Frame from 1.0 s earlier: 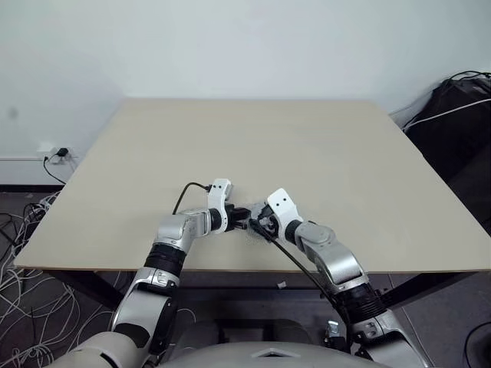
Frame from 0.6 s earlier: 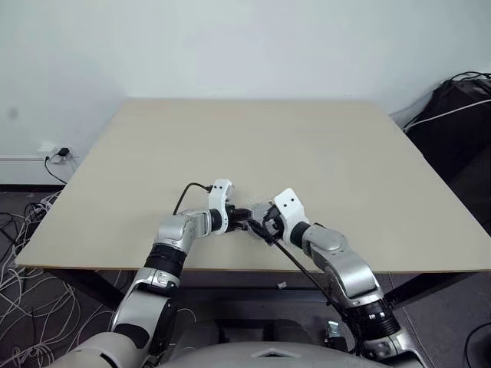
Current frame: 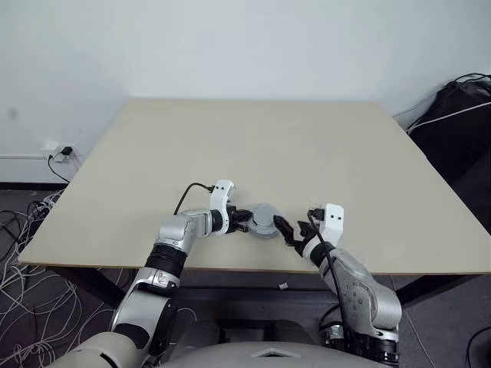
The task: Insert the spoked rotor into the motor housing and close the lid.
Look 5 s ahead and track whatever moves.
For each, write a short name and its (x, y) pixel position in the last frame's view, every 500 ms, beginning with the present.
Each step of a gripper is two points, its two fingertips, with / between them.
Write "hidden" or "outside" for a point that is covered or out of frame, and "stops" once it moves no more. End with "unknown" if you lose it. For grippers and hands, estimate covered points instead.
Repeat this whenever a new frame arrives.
grey round motor housing: (265, 222) (265, 223) (265, 222) (261, 222) (260, 221) (260, 219) (260, 215) (255, 203) (244, 208) (232, 213) (224, 218)
grey round lid: (265, 217) (265, 218) (265, 217) (261, 216) (261, 215) (260, 214) (261, 210) (255, 196) (244, 201) (232, 206) (224, 211)
left gripper: (253, 214)/(249, 229) (254, 215)/(249, 230) (253, 214)/(249, 229) (251, 213)/(246, 229) (248, 212)/(244, 228) (247, 209)/(243, 226) (241, 204)/(236, 222) (213, 215)/(209, 228) (213, 213)/(211, 228) stops
right gripper: (274, 215)/(288, 223) (279, 217)/(284, 223) (266, 216)/(273, 228) (264, 212)/(271, 228) (259, 213)/(266, 227) (259, 214)/(264, 225) (262, 211)/(266, 222) (258, 198)/(262, 210) (247, 203)/(251, 216) (236, 208)/(240, 222) (228, 213)/(233, 228)

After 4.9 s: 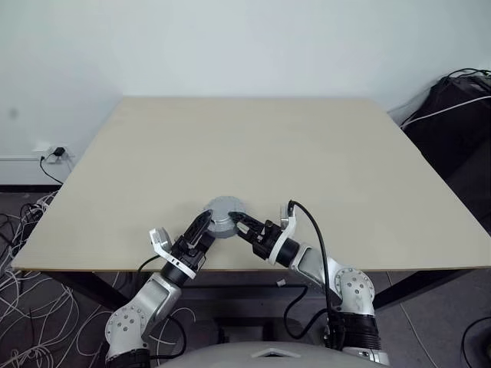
grey round motor housing: (224, 219) (222, 218) (221, 217) (217, 219) (192, 208) (169, 196) (172, 184) (174, 184) (171, 187) (173, 189) (175, 190)
grey round lid: (224, 212) (222, 211) (221, 210) (216, 213) (191, 203) (169, 192) (172, 181) (174, 181) (171, 184) (173, 185) (175, 186)
left gripper: (212, 209)/(214, 231) (214, 209)/(215, 230) (216, 209)/(215, 230) (216, 212)/(213, 232) (191, 202)/(189, 218) (169, 191)/(168, 205) (174, 177)/(172, 191) (177, 174)/(175, 190) (176, 176)/(176, 194) (173, 192)/(185, 205) (169, 207)/(194, 217)
right gripper: (228, 213)/(233, 228) (227, 212)/(233, 227) (226, 211)/(232, 226) (233, 203)/(239, 219) (242, 219)/(257, 215) (248, 232)/(272, 212) (249, 238)/(273, 216) (250, 241)/(273, 219) (251, 241)/(274, 220) (257, 240)/(281, 221) (263, 239)/(289, 222)

